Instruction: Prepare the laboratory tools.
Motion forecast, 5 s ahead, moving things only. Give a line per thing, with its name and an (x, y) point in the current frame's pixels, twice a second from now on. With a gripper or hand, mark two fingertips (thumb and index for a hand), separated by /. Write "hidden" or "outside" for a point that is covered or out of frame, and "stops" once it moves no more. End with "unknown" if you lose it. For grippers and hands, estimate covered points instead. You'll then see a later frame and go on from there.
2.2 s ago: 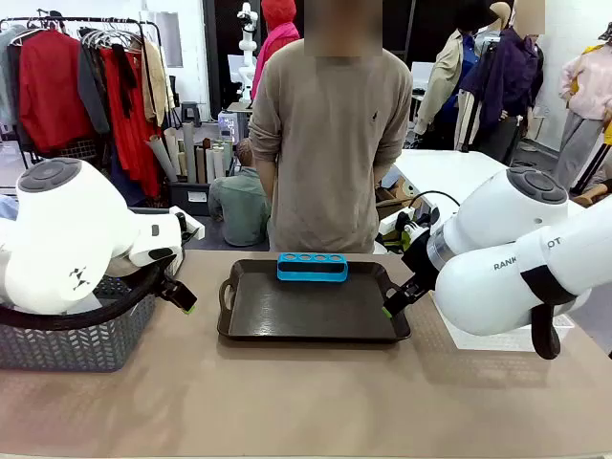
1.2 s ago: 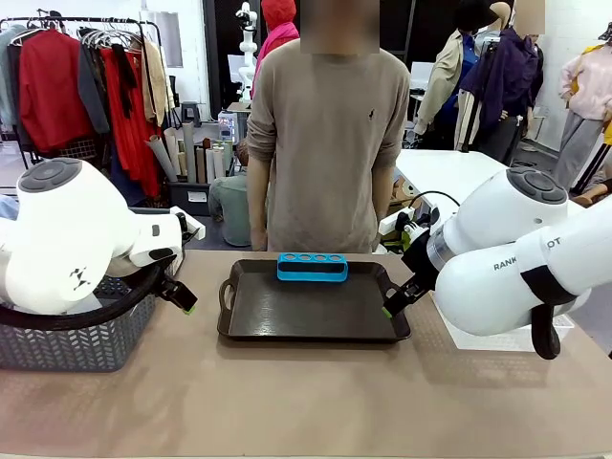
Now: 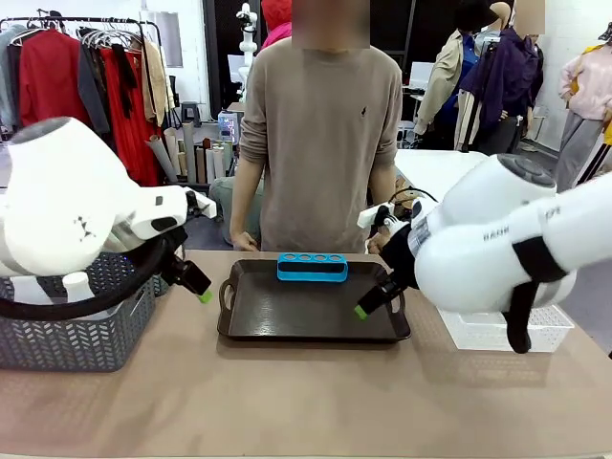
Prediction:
amber test tube with blue cap: hidden (475, 285) (475, 285) (475, 285) (475, 285) (475, 285) (475, 285) (475, 285) (477, 285) (481, 285) (460, 250)
hand on the left: (257, 247)/(253, 253) (250, 253)/(244, 262) (247, 256)/(241, 265) (249, 257)/(243, 266) (250, 257)/(245, 267) stops
hand on the right: (368, 245)/(373, 253) (365, 252)/(371, 261) (364, 254)/(370, 264) (364, 254)/(370, 265) (364, 254)/(370, 265) (364, 254)/(370, 265) (374, 254)/(381, 264) (384, 254)/(392, 262) (413, 262)/(425, 270) (454, 276)/(472, 284) (457, 246)/(476, 253)
robot's left gripper: (207, 298)/(177, 280) (193, 261)/(169, 246) (173, 220)/(153, 206) (171, 221)/(152, 207) (128, 193)/(113, 182) (120, 163)/(108, 150) (113, 151)/(101, 138) stops
robot's right gripper: (383, 306)/(353, 323) (392, 271)/(364, 282) (427, 232)/(404, 238) (430, 234)/(406, 240) (478, 202)/(464, 204) (504, 174)/(496, 174) (520, 166)/(517, 169) stops

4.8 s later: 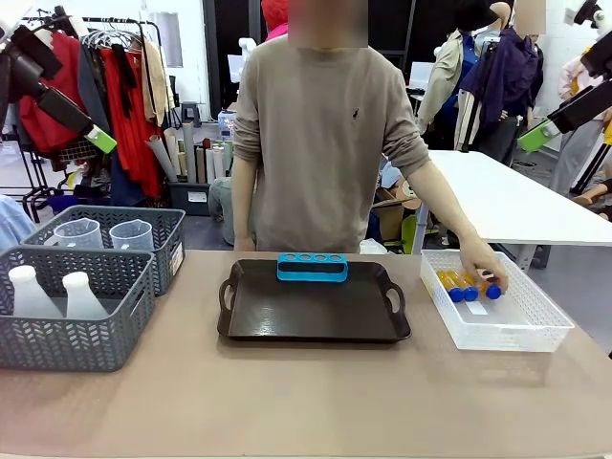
amber test tube with blue cap: (483, 285) (425, 198) (332, 73) (321, 10) hidden hidden (331, 32) (333, 137) (343, 235) (338, 249) (338, 257)
hand on the right: (479, 284)/(500, 292) (423, 188)/(441, 194) (338, 66)/(337, 46) (335, 5)/(330, 0) outside outside (344, 21)/(339, 15) (341, 129)/(338, 111) (348, 234)/(343, 217) (343, 245)/(341, 229) (350, 252)/(349, 241)
robot's left gripper: (112, 152)/(100, 138) (112, 152)/(100, 138) (105, 157)/(91, 139) (94, 180)/(73, 161) (99, 186)/(71, 169) (98, 187)/(66, 169) (116, 223)/(78, 210) (127, 232)/(90, 222) (135, 250)/(97, 243) (138, 253)/(101, 247) (138, 255)/(108, 251)

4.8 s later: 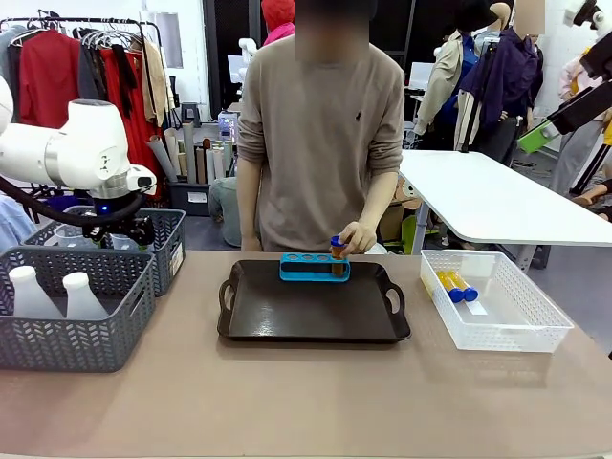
yellow test tube with blue cap: (463, 286) (463, 286) (463, 286) (463, 286) (468, 285) (425, 232) (363, 162) hidden hidden hidden hidden
clear plastic measuring cup: (132, 247) (132, 247) (133, 247) (131, 241) (124, 220) (121, 206) (121, 198) (121, 173) (115, 135) (112, 87) (135, 91)
hand on the left: (261, 252)/(255, 264) (264, 252)/(258, 263) (267, 251)/(261, 262) (264, 249)/(259, 261) (260, 248)/(254, 260) (258, 249)/(252, 261) (256, 252)/(250, 263) (250, 254)/(244, 265) stops
hand on the right: (342, 253)/(339, 239) (360, 250)/(363, 245) (378, 247)/(386, 251) (424, 252)/(436, 256) (462, 275)/(479, 279) (425, 232)/(439, 231) (364, 159)/(374, 147) outside outside outside outside
robot's left gripper: (141, 255)/(105, 249) (133, 255)/(114, 252) (127, 254)/(121, 253) (125, 249)/(119, 248) (112, 223)/(106, 222) (107, 205)/(101, 203) (107, 207)/(102, 205) (108, 186)/(104, 185) (77, 136)/(75, 135) (70, 79)/(71, 77) (84, 78)/(85, 76)

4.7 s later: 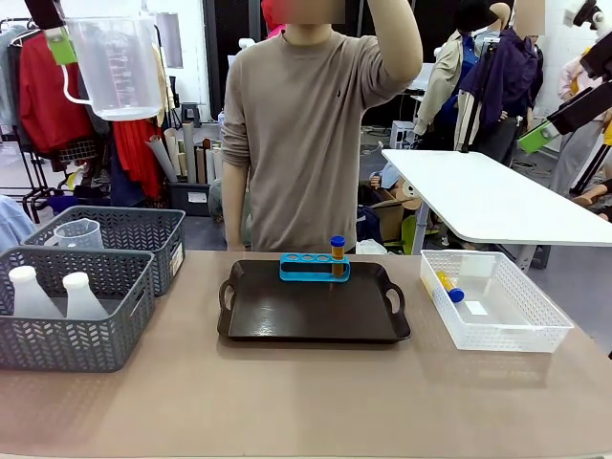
yellow test tube with blue cap: hidden hidden (318, 193) (319, 230) (322, 254) stops
clear plastic measuring cup: (113, 68) (149, 107) (185, 145) (194, 153) (176, 142) (161, 141) (149, 139) (170, 155) (232, 213) (293, 260) (309, 263)
hand on the left: (246, 254)/(240, 266) (248, 254)/(242, 266) (250, 254)/(244, 266) (252, 254)/(246, 265) (255, 252)/(250, 264) (263, 252)/(257, 263) (267, 251)/(261, 262) (266, 252)/(260, 264) outside (252, 250)/(247, 261) (255, 248)/(249, 259)
hand on the right: outside outside (323, 182)/(321, 167) (325, 219)/(317, 210) (331, 241)/(322, 237) (357, 214)/(346, 200) (375, 243)/(380, 244) (375, 254)/(383, 261) (410, 240)/(420, 246) (447, 273)/(466, 279) (446, 282)/(466, 293)
robot's left gripper: (72, 71)/(73, 69) (100, 87)/(100, 85) (155, 148)/(156, 146) (167, 158)/(168, 157) (144, 146)/(145, 144) (129, 144)/(129, 142) (111, 141)/(111, 139) (132, 155)/(132, 153) (203, 213)/(204, 211) (265, 260)/(265, 256) (285, 264)/(285, 261)

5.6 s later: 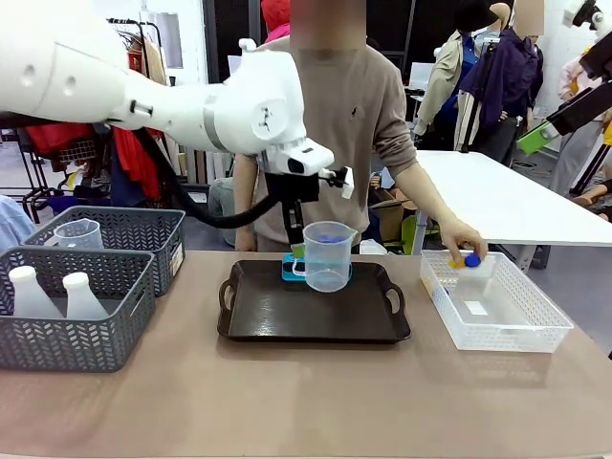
yellow test tube with blue cap: (465, 261) (394, 150) (329, 66) hidden hidden hidden hidden hidden (311, 202) (310, 244) (310, 250)
clear plastic measuring cup: (326, 256) (341, 281) (344, 287) stops
hand on the right: (458, 261)/(479, 258) (393, 145)/(404, 140) (337, 62)/(336, 44) outside outside outside outside outside (318, 194)/(313, 180) (326, 236)/(321, 229) (353, 244)/(358, 242)
robot's left gripper: (301, 261)/(301, 257) (318, 287)/(318, 282) (319, 289)/(319, 285) (319, 292)/(319, 283) (318, 292)/(318, 271) (316, 290)/(316, 265) (317, 291)/(317, 267) (290, 257)/(289, 234) (239, 212)/(221, 188) (160, 197)/(128, 175) (115, 216)/(76, 202)

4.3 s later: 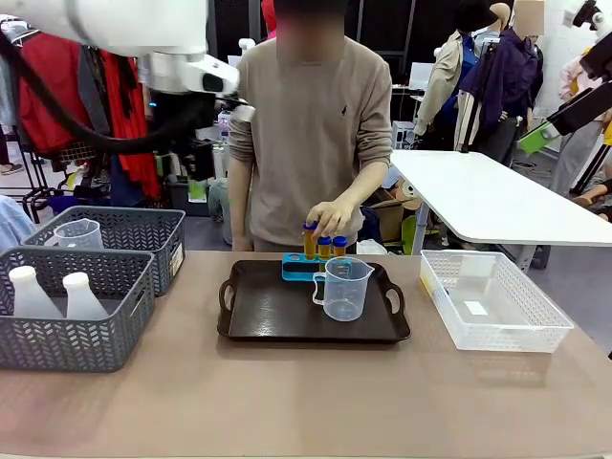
yellow test tube with blue cap: (310, 242) (310, 248) (310, 253) stops
yellow test tube with blue cap: (435, 290) (435, 290) (435, 290) (435, 290) (435, 290) (435, 290) (436, 289) (430, 272) (374, 199) (327, 81) hidden
white conical flask: (86, 309) (86, 309) (86, 309) (86, 309) (86, 309) (86, 309) (86, 309) (86, 309) (86, 309) (79, 296) (81, 258)
hand on the left: (251, 253)/(246, 265) (258, 252)/(253, 263) (265, 250)/(259, 262) (267, 251)/(261, 262) (260, 250)/(254, 262) (252, 250)/(247, 261) (252, 250)/(246, 261) (252, 250)/(247, 261) (252, 251)/(247, 262) stops
hand on the right: (316, 233)/(307, 224) (343, 241)/(343, 237) (370, 249)/(380, 249) (380, 252)/(391, 257) (372, 252)/(381, 258) (393, 255)/(405, 258) (435, 268)/(450, 273) (430, 266)/(443, 275) (377, 198)/(382, 189) (330, 81)/(332, 62) outside
robot's left gripper: (196, 200)/(169, 177) (125, 207)/(88, 189) (100, 236)/(58, 226) (104, 277)/(60, 270) (96, 282)/(51, 276) (95, 289)/(54, 284) (88, 291)/(68, 288) (89, 291)/(70, 288) (89, 291)/(70, 288) (84, 284)/(65, 281) (76, 235)/(56, 232)

